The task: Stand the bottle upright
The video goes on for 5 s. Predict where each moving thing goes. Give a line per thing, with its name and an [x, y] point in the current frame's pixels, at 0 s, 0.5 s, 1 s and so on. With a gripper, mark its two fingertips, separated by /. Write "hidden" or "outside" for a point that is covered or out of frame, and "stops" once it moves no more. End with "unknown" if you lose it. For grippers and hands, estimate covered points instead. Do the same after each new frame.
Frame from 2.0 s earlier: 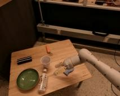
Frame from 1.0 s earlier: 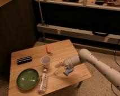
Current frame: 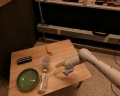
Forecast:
robot's right gripper: [55, 66]/[54, 74] [55, 63]/[50, 68] [57, 63]/[50, 67] [53, 61]/[44, 68] [51, 62]/[42, 68] [50, 64]/[41, 69] [51, 67]/[42, 69] [51, 69]/[43, 70] [49, 69]/[42, 70] [49, 69]/[41, 70] [48, 69]/[40, 70]

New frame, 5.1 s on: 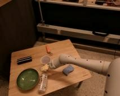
clear plastic cup: [46, 61] [46, 61] [46, 61] [45, 61] [45, 61] [45, 61] [44, 61] [43, 61] [43, 61] stops
robot's right gripper: [47, 69]/[40, 70] [47, 69]/[39, 70] [46, 68]/[40, 69] [46, 69]/[41, 70] [49, 68]/[40, 70] [48, 67]/[39, 70] [46, 67]/[38, 71] [45, 69]/[37, 74] [43, 71]/[36, 75] [43, 71]/[35, 75] [41, 73]/[36, 76]

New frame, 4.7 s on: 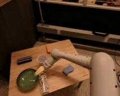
robot's right gripper: [42, 72]/[35, 76] [41, 73]/[36, 76] [41, 73]/[36, 76] [42, 72]/[37, 75] [43, 72]/[38, 75] [43, 72]/[38, 74] [43, 72]/[38, 75] [43, 72]/[38, 74] [44, 71]/[39, 73] [43, 72]/[38, 74] [43, 72]/[38, 75]

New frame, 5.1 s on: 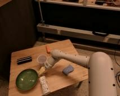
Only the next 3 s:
white labeled plastic bottle: [44, 84] [44, 84] [44, 84] [46, 82] [48, 79] [48, 77] [47, 76]
robot's right gripper: [43, 73]/[38, 75] [42, 73]/[37, 76] [41, 74]/[38, 76] [40, 74]/[39, 74] [40, 69]/[40, 70] [42, 64]/[41, 65] [42, 65]/[41, 67]

